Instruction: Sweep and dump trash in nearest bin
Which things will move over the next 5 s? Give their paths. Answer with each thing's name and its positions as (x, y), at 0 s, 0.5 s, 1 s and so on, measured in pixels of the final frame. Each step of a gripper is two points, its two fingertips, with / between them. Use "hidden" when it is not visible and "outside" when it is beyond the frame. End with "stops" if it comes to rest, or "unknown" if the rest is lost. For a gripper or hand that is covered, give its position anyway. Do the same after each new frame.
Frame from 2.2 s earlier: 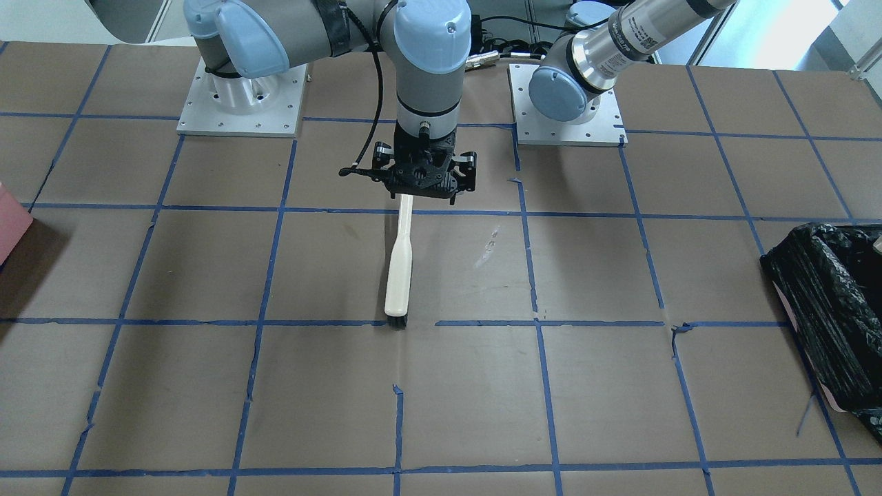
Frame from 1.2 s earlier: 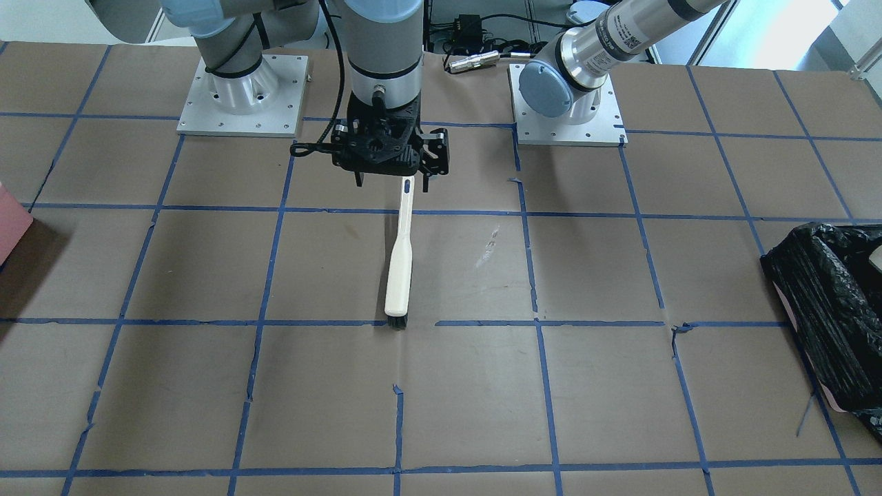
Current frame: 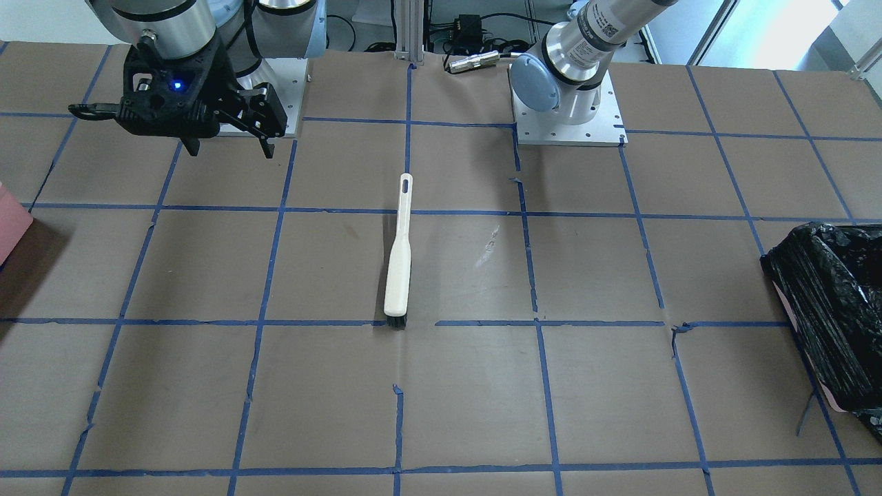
white plastic dustpan: hidden hidden (871, 375) (838, 392) (772, 422) (687, 433) (602, 444) (524, 443) (451, 435) (407, 430) (400, 430)
robot's left gripper: outside outside outside outside (875, 341)/(848, 324) (771, 351)/(747, 338) (659, 355)/(636, 344) (557, 342)/(537, 333) (477, 332)/(458, 325) (441, 333)/(422, 329) (422, 326)/(403, 324)
robot's right gripper: (268, 155)/(199, 152) (247, 158)/(177, 154) (238, 158)/(166, 154) (240, 157)/(168, 154) (242, 157)/(170, 154) stops

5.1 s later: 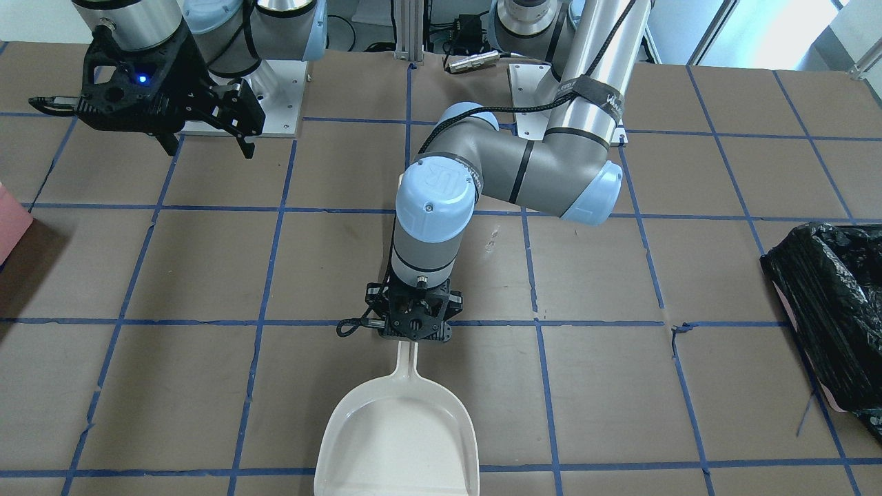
robot's left gripper: (418, 325)/(399, 323) (411, 323)/(392, 321) (411, 324)/(392, 322) (412, 322)/(393, 320) (421, 321)/(382, 316) (484, 303)/(426, 300) (608, 240)/(544, 238) (656, 167)/(589, 163) (609, 159)/(546, 149) (610, 165)/(548, 160) (600, 168)/(537, 163)

